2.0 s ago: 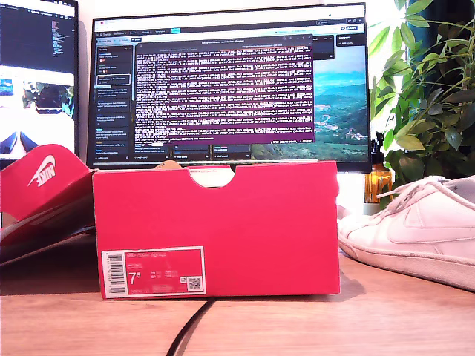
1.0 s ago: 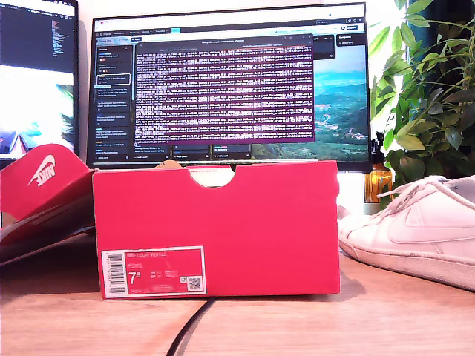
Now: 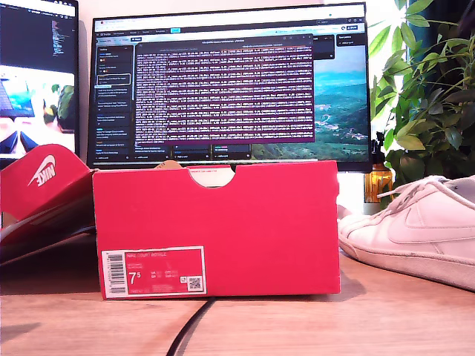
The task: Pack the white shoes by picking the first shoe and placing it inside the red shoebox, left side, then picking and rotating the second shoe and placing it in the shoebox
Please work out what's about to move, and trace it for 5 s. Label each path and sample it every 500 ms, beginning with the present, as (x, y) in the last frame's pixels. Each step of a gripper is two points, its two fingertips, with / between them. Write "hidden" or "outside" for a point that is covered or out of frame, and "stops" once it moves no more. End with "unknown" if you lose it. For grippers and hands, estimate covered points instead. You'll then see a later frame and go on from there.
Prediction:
white sneaker: (427, 234) (427, 234) (427, 234) (427, 234) (427, 234) (430, 237) (430, 237) (430, 237) (430, 237) (430, 237) (427, 192)
left gripper: outside (52, 207)/(57, 201) (74, 210)/(79, 204) (90, 214)/(94, 208) stops
right gripper: outside outside outside (457, 180)/(465, 177) (471, 205)/(474, 197) (474, 209)/(474, 200) (445, 193)/(463, 191) (429, 184)/(461, 186) (436, 210)/(471, 206) (429, 246)/(456, 233) (406, 196)/(428, 185)

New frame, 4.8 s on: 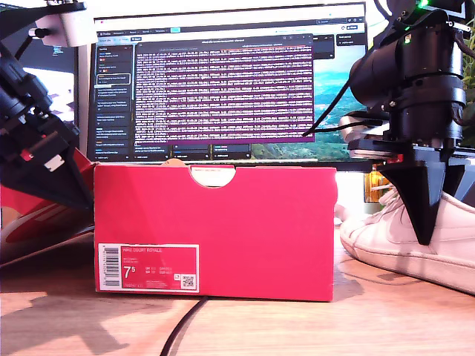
white sneaker: (429, 237) (425, 125) (296, 66) (232, 116) (214, 163) (205, 202) (197, 214) (194, 216) (191, 218) stops
right gripper: (425, 244)/(441, 230) (379, 123)/(408, 117) (277, 46)/(277, 35) (219, 89)/(210, 80) (199, 139)/(189, 130) (187, 177)/(179, 172) (183, 196)/(174, 191) (227, 175)/(238, 172) (272, 154)/(301, 154) (312, 139)/(357, 141) (373, 50)/(430, 64)

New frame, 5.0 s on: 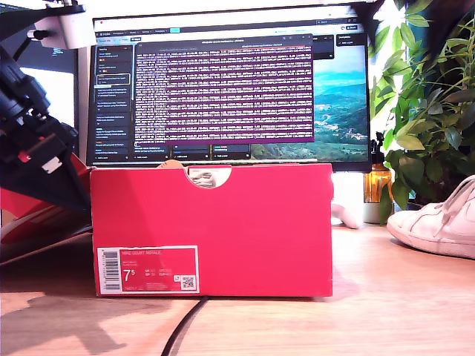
white sneaker: (450, 222) (450, 222) (450, 222) (450, 222) (448, 222) (441, 217) (433, 213) (409, 182) (358, 111) (306, 63) (274, 93)
right gripper: (373, 50)/(430, 64) outside outside outside outside outside outside outside outside (322, 24)/(329, 20) (292, 59)/(299, 55)

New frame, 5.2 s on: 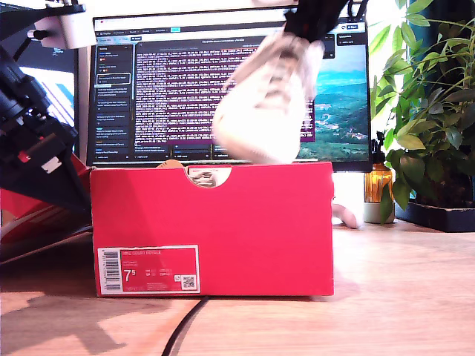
white sneaker: (269, 102) (264, 165) (269, 191) hidden hidden hidden hidden hidden hidden hidden hidden
left gripper: (88, 214)/(92, 208) (88, 214)/(92, 208) (91, 214)/(94, 208) (91, 214)/(94, 208) (76, 228)/(80, 222) (53, 214)/(58, 208) (68, 105)/(73, 100) (62, 83)/(68, 76) (28, 112)/(32, 107) outside outside
right gripper: (286, 70)/(292, 65) (269, 139)/(274, 136) (269, 168)/(274, 165) (258, 162)/(261, 161) (255, 107)/(258, 105) (277, 121)/(280, 119) (295, 131)/(300, 130) (330, 111)/(334, 108) (425, 111)/(430, 110) outside outside

